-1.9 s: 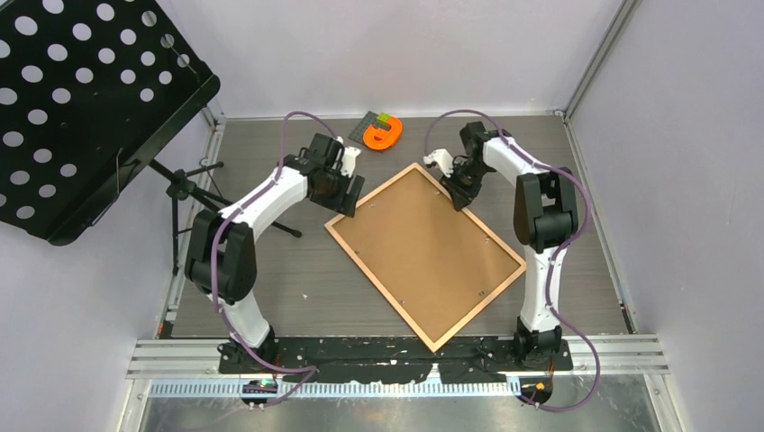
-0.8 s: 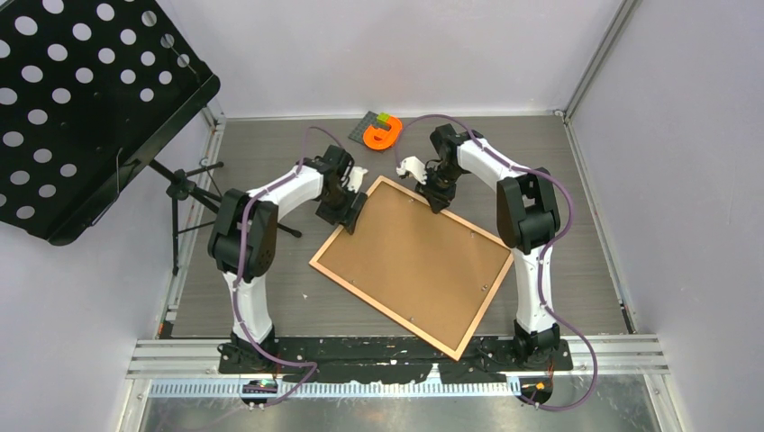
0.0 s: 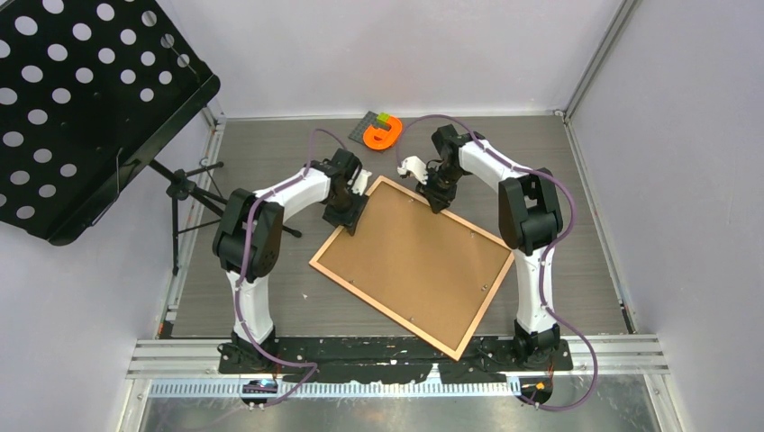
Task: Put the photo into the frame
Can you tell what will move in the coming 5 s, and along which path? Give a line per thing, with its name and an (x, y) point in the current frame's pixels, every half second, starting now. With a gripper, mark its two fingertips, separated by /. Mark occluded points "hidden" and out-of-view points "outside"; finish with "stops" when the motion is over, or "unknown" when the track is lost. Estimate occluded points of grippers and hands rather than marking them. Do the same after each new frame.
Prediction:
wooden picture frame with photo: (414, 260) (414, 260) (414, 260) (414, 260) (414, 260) (409, 253) (404, 245) (406, 245) (408, 245) (409, 245) (413, 238)
robot's left gripper: (341, 228)/(353, 233) (342, 227)/(352, 230) (344, 226)/(352, 229) (344, 225)/(349, 227) (338, 221)/(357, 227) (328, 217)/(349, 224) (324, 222)/(340, 225) (330, 224)/(336, 225) (334, 224)/(337, 225) stops
robot's right gripper: (434, 212)/(435, 207) (434, 212)/(435, 207) (434, 212)/(435, 207) (434, 212)/(435, 207) (434, 212)/(435, 207) (423, 203)/(424, 199) (410, 200)/(416, 181) (454, 201)/(474, 187) (488, 231)/(510, 227) (489, 241)/(503, 241) (491, 225)/(497, 225)

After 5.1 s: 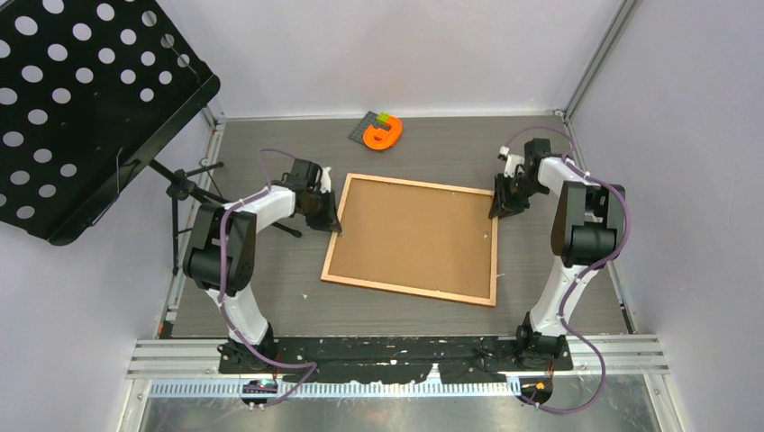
wooden picture frame with photo: (414, 235) (425, 227) (428, 237) stops
robot's left gripper: (338, 231)/(341, 230) (346, 237)/(354, 235) (346, 239)/(360, 233) (346, 239)/(360, 233) (346, 239)/(360, 233) (346, 239)/(360, 233) (348, 239)/(361, 234) (348, 239)/(361, 233) (345, 240)/(360, 235) (330, 234)/(352, 231) (323, 205)/(347, 210)
robot's right gripper: (490, 217)/(496, 217) (478, 196)/(497, 195) (487, 218)/(509, 215) (494, 229)/(517, 226) (496, 232)/(513, 230) (498, 231)/(509, 231) (503, 228)/(510, 227) (497, 223)/(513, 221) (497, 221)/(517, 218) (492, 232)/(512, 218) (469, 287)/(474, 262)

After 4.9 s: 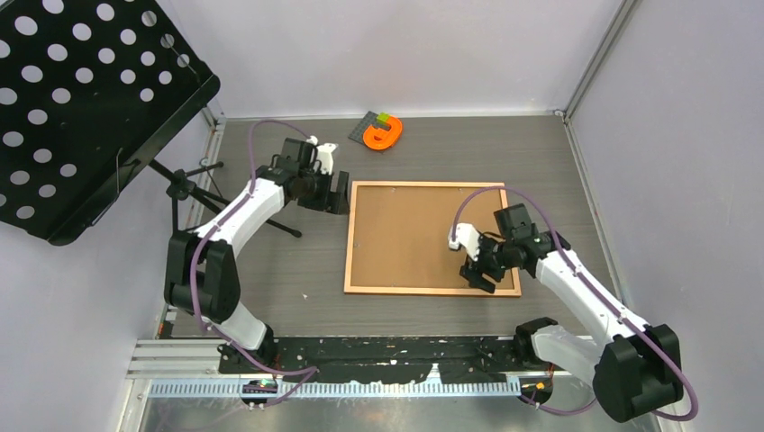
wooden picture frame with photo: (430, 236) (430, 236) (430, 236) (430, 236) (429, 235) (424, 230) (419, 223) (416, 216) (414, 210) stops
robot's left gripper: (324, 206)/(348, 211) (314, 207)/(339, 216) (314, 211)/(339, 220) (314, 214)/(338, 223) (313, 216)/(337, 224) (306, 217)/(331, 232) (320, 222)/(342, 250) (346, 231)/(358, 267) (368, 237)/(370, 272) (376, 233)/(376, 260) (377, 236)/(377, 256)
robot's right gripper: (470, 285)/(476, 260) (469, 303)/(469, 279) (474, 306)/(474, 283) (470, 299)/(469, 284) (467, 295)/(467, 289) (460, 291)/(460, 285) (448, 278)/(448, 272) (441, 265)/(441, 260) (439, 257)/(439, 252) stops

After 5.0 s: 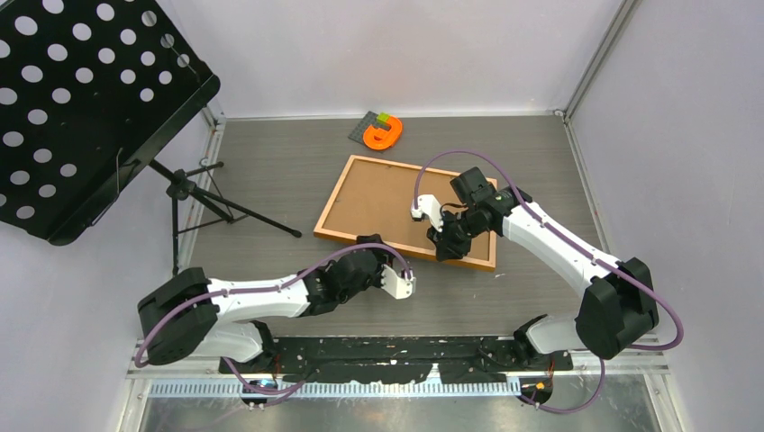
wooden picture frame with photo: (413, 209) (414, 209) (415, 207) (415, 202) (413, 197) (412, 194) (411, 195) (409, 198) (409, 207) stops
robot's left gripper: (377, 236)/(377, 256) (378, 240)/(378, 245) (379, 237)/(379, 241) (386, 224)/(386, 228) (377, 211)/(377, 215) (371, 205)/(371, 210) (368, 204)/(369, 208) (366, 179)/(371, 211) (379, 174)/(382, 213) (391, 190)/(390, 209) (390, 205)/(389, 213)
robot's right gripper: (439, 257)/(440, 252) (440, 258)/(441, 252) (439, 257)/(447, 232) (451, 236)/(467, 200) (459, 234)/(475, 196) (464, 225)/(479, 187) (461, 213)/(467, 188) (461, 207)/(462, 196) (466, 214)/(468, 203) (471, 222)/(473, 211) (472, 224)/(475, 204)

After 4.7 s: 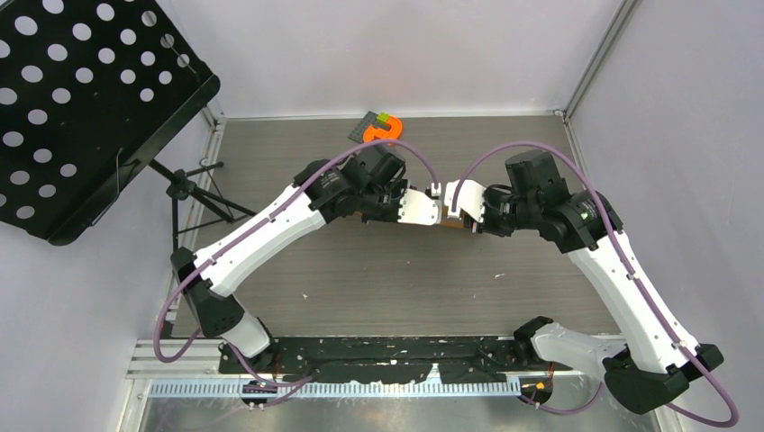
wooden picture frame with photo: (412, 212) (412, 211) (407, 194) (394, 191) (384, 197) (392, 203) (400, 209) (405, 214) (407, 217) stops
robot's left gripper: (391, 203)/(390, 210) (389, 204)/(388, 211) (388, 189)/(390, 196) (383, 179)/(388, 184) (367, 181)/(373, 181) (366, 183)/(370, 181) (365, 203)/(369, 201) (368, 215)/(371, 212) (367, 226)/(374, 218) (366, 226)/(380, 214) (361, 229)/(381, 217)
robot's right gripper: (473, 222)/(474, 211) (472, 219)/(484, 185) (490, 181)/(523, 153) (509, 159)/(552, 142) (508, 154)/(550, 139) (502, 168)/(542, 156) (490, 189)/(526, 179) (476, 208)/(507, 195) stops

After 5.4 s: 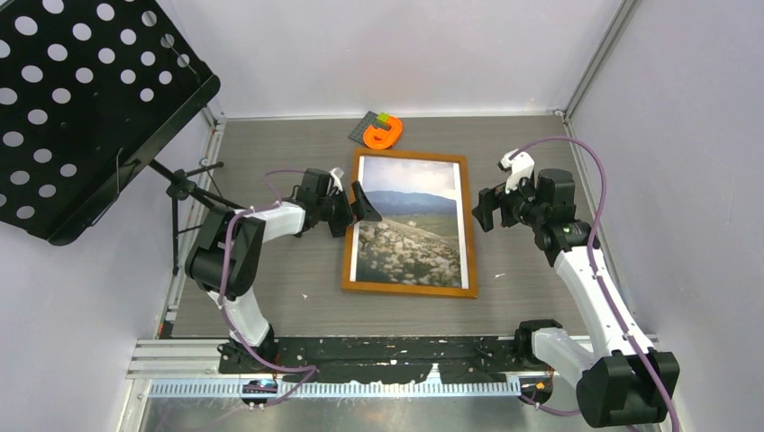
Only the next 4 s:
robot's left gripper: (357, 230)/(379, 217) (348, 233)/(373, 222) (347, 233)/(375, 227) (329, 226)/(361, 227) (294, 202)/(328, 204) (269, 198)/(306, 204) (263, 197)/(302, 204) (260, 206)/(299, 212) (261, 206)/(299, 212)
robot's right gripper: (474, 211)/(504, 196) (475, 211)/(504, 197) (476, 211)/(506, 197) (479, 210)/(510, 197) (491, 208)/(524, 199) (510, 204)/(545, 204) (527, 202)/(567, 203) (527, 210)/(568, 209) (522, 213)/(562, 209)

